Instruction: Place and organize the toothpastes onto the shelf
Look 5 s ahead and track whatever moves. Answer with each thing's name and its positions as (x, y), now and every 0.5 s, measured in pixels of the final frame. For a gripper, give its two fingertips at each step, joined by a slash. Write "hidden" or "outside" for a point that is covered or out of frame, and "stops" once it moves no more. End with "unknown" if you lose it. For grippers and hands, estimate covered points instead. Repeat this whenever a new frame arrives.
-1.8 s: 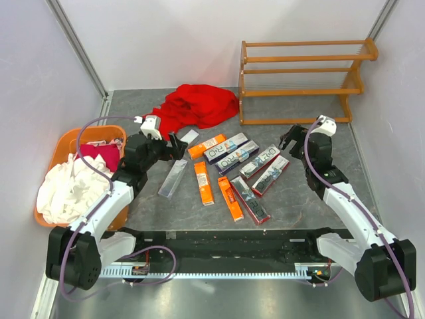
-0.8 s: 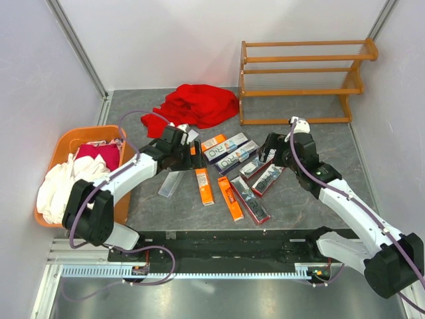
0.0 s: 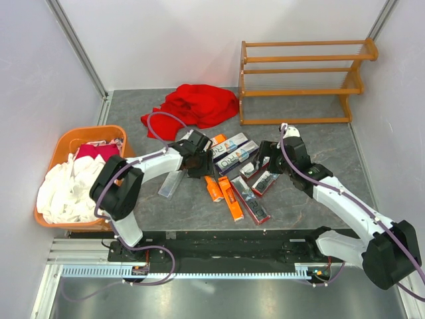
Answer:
orange toothpaste box: (210, 183) (209, 171) (209, 141) (210, 136) (211, 132) (211, 132) (214, 130) (230, 127) (245, 113) (255, 87) (257, 80)
robot's left gripper: (200, 177)/(213, 176) (205, 172)/(211, 171) (209, 135)/(213, 134) (213, 132)/(215, 130) (210, 126)/(210, 124) (210, 125)/(210, 123) (208, 130)/(212, 121) (184, 129)/(201, 122) (177, 136)/(196, 131) (176, 140)/(195, 134) (177, 145)/(196, 140)
robot's right gripper: (253, 161)/(273, 163) (246, 164)/(265, 165) (232, 166)/(242, 166) (232, 159)/(233, 160) (229, 156)/(230, 158) (222, 151)/(222, 152) (222, 150)/(222, 151) (240, 145)/(241, 147) (251, 128)/(253, 131) (258, 102)/(260, 106) (258, 87)/(260, 91)

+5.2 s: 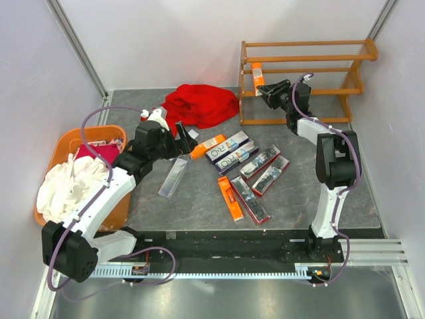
orange toothpaste box: (230, 199) (230, 199) (230, 199) (230, 199) (230, 199) (232, 199) (233, 196) (221, 166) (211, 154) (212, 150) (211, 150)
robot's left gripper: (177, 148)/(196, 142) (180, 148)/(198, 143) (181, 148)/(199, 143) (196, 157)/(215, 155) (212, 184)/(227, 181) (225, 197)/(232, 195) (228, 194)/(232, 193) (219, 161)/(222, 160) (205, 154)/(206, 151) (206, 150)/(206, 148) (205, 151)/(205, 146)
robot's right gripper: (258, 88)/(260, 93) (255, 80)/(259, 94) (254, 91)/(260, 106) (260, 103)/(269, 116) (265, 134)/(278, 143) (265, 148)/(279, 158) (265, 150)/(280, 159) (254, 152)/(269, 158) (226, 163)/(242, 162) (221, 163)/(233, 163) (221, 162)/(226, 162)

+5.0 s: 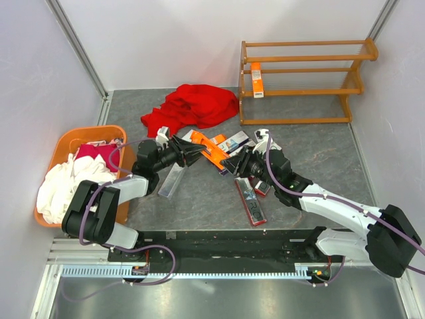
orange toothpaste box: (211, 150) (214, 154) (229, 148) (237, 135) (248, 112) (259, 89) (268, 73) (268, 75) (265, 79) stops
robot's left gripper: (205, 151)/(205, 146) (205, 157)/(207, 142) (184, 141)/(198, 132) (169, 147)/(188, 140) (167, 149)/(187, 142) (166, 151)/(185, 144) (166, 154)/(185, 147) (166, 157)/(185, 150) (165, 158)/(185, 151) (166, 159)/(185, 152) (170, 153)/(189, 148)
robot's right gripper: (221, 162)/(226, 162) (225, 164)/(230, 165) (240, 159)/(244, 161) (251, 147)/(253, 150) (264, 117)/(265, 121) (269, 97)/(271, 102) (275, 85)/(276, 89) (274, 86)/(275, 91) (267, 86)/(269, 97) (265, 87)/(269, 103) (274, 102)/(278, 117)

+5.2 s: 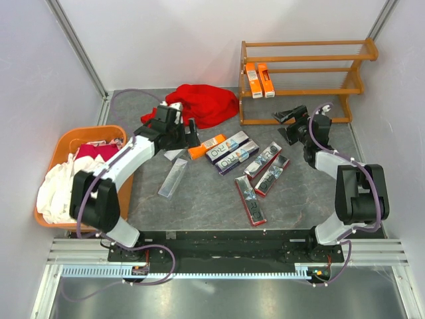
orange toothpaste box: (207, 146) (207, 146) (209, 147) (211, 149) (209, 148) (202, 144) (193, 138) (190, 134) (189, 132) (189, 132) (193, 131)
robot's left gripper: (180, 147)/(199, 144) (195, 140)/(214, 141) (198, 141)/(215, 142) (206, 145)/(221, 149) (210, 145)/(216, 146) (203, 127)/(207, 126) (195, 136)/(196, 132) (190, 126)/(189, 123) (189, 124)/(188, 121) (190, 124)/(189, 121) (193, 128)/(188, 116)
robot's right gripper: (274, 114)/(280, 129) (279, 141)/(288, 154) (278, 145)/(288, 158) (278, 145)/(288, 158) (277, 146)/(287, 159) (273, 141)/(283, 152) (241, 138)/(250, 146) (211, 152)/(216, 161) (199, 141)/(202, 148) (197, 147)/(198, 150) (198, 146)/(199, 149)

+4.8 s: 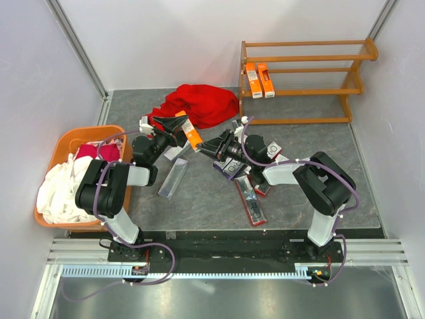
orange toothpaste box: (190, 132) (200, 129) (238, 118) (265, 121) (280, 115) (288, 101) (287, 90) (280, 81) stops
robot's left gripper: (192, 128)/(188, 116) (194, 130)/(190, 117) (195, 135)/(194, 122) (191, 117)/(203, 108) (189, 124)/(209, 120) (191, 128)/(211, 125) (194, 132)/(214, 129) (197, 137)/(217, 134) (198, 138)/(217, 136) (197, 140)/(217, 137) (192, 141)/(212, 139)
robot's right gripper: (197, 146)/(198, 149) (207, 143)/(209, 146) (239, 135)/(241, 138) (267, 136)/(268, 139) (282, 132)/(284, 135) (290, 116)/(292, 119) (290, 95)/(291, 99) (279, 90)/(279, 94) (276, 86)/(277, 93) (278, 87)/(279, 101) (278, 100)/(280, 113)

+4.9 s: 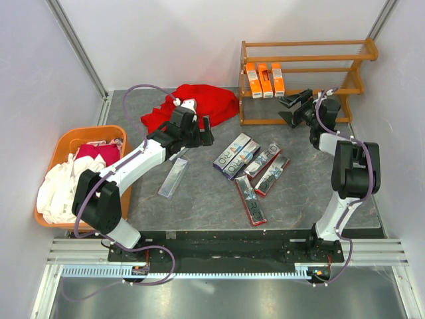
silver toothpaste box: (173, 178) (173, 178) (173, 178) (178, 178) (186, 174) (194, 155) (206, 145) (209, 142) (209, 141) (210, 143) (219, 138)
robot's left gripper: (193, 141)/(213, 139) (179, 151)/(201, 149) (170, 171)/(191, 171) (178, 172)/(188, 172) (184, 168)/(194, 168) (193, 147)/(200, 144) (207, 138)/(209, 131) (210, 139)/(210, 132) (211, 138)/(210, 131) (211, 142)/(210, 127) (205, 139)/(210, 126)
robot's right gripper: (277, 99)/(280, 113) (277, 117)/(282, 130) (272, 141)/(279, 154) (269, 143)/(277, 155) (260, 141)/(271, 151) (243, 144)/(258, 148) (209, 166)/(229, 162) (208, 164)/(228, 159) (210, 161)/(220, 158) (211, 162)/(221, 160) (226, 145)/(233, 146)

